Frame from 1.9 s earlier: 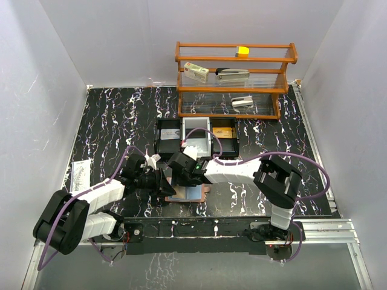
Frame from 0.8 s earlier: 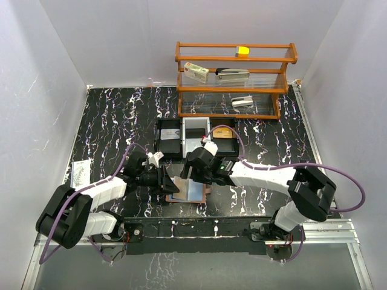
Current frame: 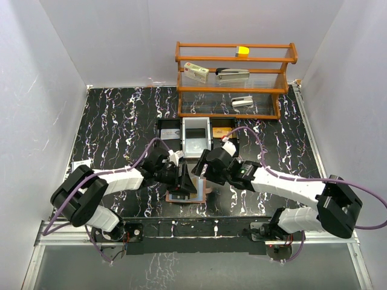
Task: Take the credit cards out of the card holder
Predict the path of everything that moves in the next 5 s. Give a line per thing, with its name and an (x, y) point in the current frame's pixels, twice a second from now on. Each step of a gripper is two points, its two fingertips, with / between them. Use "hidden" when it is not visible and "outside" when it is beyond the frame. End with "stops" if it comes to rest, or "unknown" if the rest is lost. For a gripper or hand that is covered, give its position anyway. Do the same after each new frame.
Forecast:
robot's left gripper: (190, 194)/(197, 193) (185, 185)/(194, 185) (171, 177)/(187, 176) (161, 177)/(178, 172) (171, 179)/(185, 176) (184, 185)/(193, 183) (185, 189)/(190, 188) (188, 191)/(190, 191) (188, 191)/(188, 191) stops
robot's right gripper: (194, 171)/(207, 176) (192, 174)/(203, 178) (189, 182)/(198, 185) (186, 184)/(197, 186) (188, 184)/(197, 187) (191, 184)/(200, 187) (193, 185)/(200, 187) (193, 185)/(200, 187) (193, 185)/(200, 187) (193, 185)/(200, 187) (188, 187)/(195, 189)

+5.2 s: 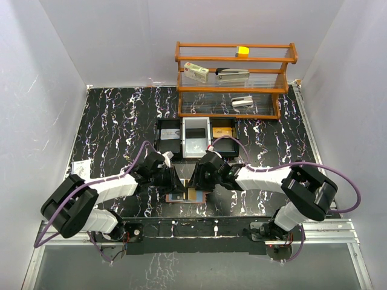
gold credit card: (190, 190) (185, 186) (181, 183) (183, 174) (184, 166) (186, 166) (186, 165) (187, 165) (197, 156) (219, 136) hidden
robot's left gripper: (186, 191)/(187, 190) (189, 191)/(189, 191) (182, 185)/(182, 185) (181, 176)/(181, 176) (181, 171)/(181, 171) (182, 172)/(182, 172) (182, 170)/(182, 170) (182, 171)/(182, 171) (169, 159)/(179, 163) (149, 158)/(167, 160) (148, 160)/(165, 162)
robot's right gripper: (188, 186)/(195, 188) (189, 186)/(195, 188) (186, 182)/(196, 185) (188, 167)/(197, 169) (186, 169)/(190, 169) (186, 164)/(187, 164) (185, 166)/(185, 166) (186, 167)/(186, 167) (195, 157)/(195, 157) (223, 134)/(223, 134) (226, 129)/(226, 129)

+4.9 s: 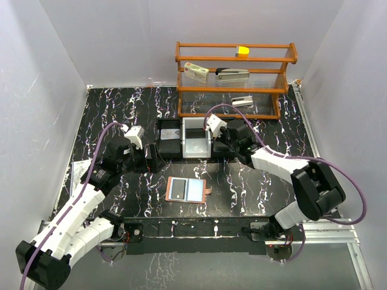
robot's left gripper: (147, 159)/(165, 162) (149, 160)/(166, 162) (150, 161)/(167, 163) (151, 160)/(168, 162) (153, 161)/(169, 163) (154, 162)/(170, 164) (154, 163)/(171, 164) (155, 164)/(171, 166) (155, 166)/(171, 167) (152, 166)/(169, 164) (155, 168)/(170, 166)
robot's right gripper: (227, 131)/(227, 131) (223, 126)/(223, 126) (222, 127)/(222, 127) (222, 129)/(223, 128) (222, 130)/(223, 127) (220, 132)/(223, 127) (218, 134)/(222, 127) (218, 136)/(222, 127) (216, 113)/(231, 103) (209, 136)/(222, 135) (191, 170)/(198, 172)

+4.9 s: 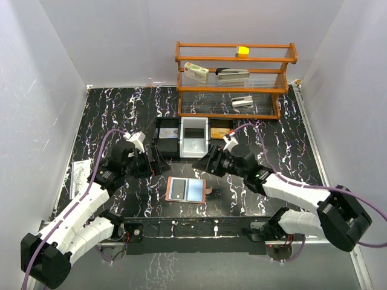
robot's left gripper: (155, 168)/(170, 166) (156, 169)/(170, 168) (161, 175)/(171, 174) (168, 185)/(173, 184) (172, 189)/(175, 188) (172, 191)/(174, 190) stops
robot's right gripper: (194, 165)/(201, 168) (181, 182)/(187, 184) (182, 187)/(186, 189) (183, 187)/(186, 189) (183, 187)/(186, 189) (184, 188)/(184, 188) (185, 188)/(185, 188) (187, 188)/(187, 188) (187, 189)/(188, 190) (185, 190)/(186, 191) (185, 190)/(185, 190)

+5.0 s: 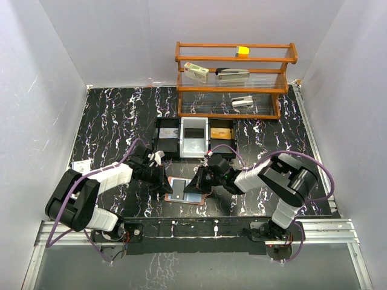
black credit card: (178, 190) (184, 190) (184, 190) (184, 190) (183, 190) (185, 191) (186, 191) stops
robot's left gripper: (173, 191)/(173, 191) (173, 191)/(173, 191) (175, 183)/(179, 182) (178, 190)/(179, 190) (178, 190)/(178, 190) (178, 190)/(179, 190) (180, 192)/(182, 192) stops

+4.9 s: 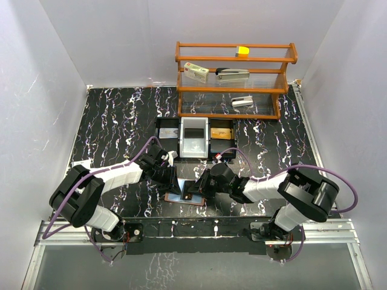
black credit card: (188, 190) (188, 190) (191, 182) (193, 174) (196, 153) hidden hidden hidden hidden hidden hidden
robot's left gripper: (181, 193)/(182, 193) (181, 193)/(182, 193) (177, 187)/(183, 187) (160, 173)/(177, 173) (149, 171)/(169, 169) (145, 171)/(165, 169) (139, 172)/(160, 170) stops
robot's right gripper: (189, 191)/(190, 191) (189, 191)/(189, 191) (195, 188)/(195, 188) (193, 178)/(193, 178) (197, 155)/(197, 155) (191, 133)/(191, 133) (194, 131)/(194, 131) (197, 129)/(197, 129) (196, 129)/(196, 129) (196, 130)/(197, 129) (197, 132)/(198, 128)

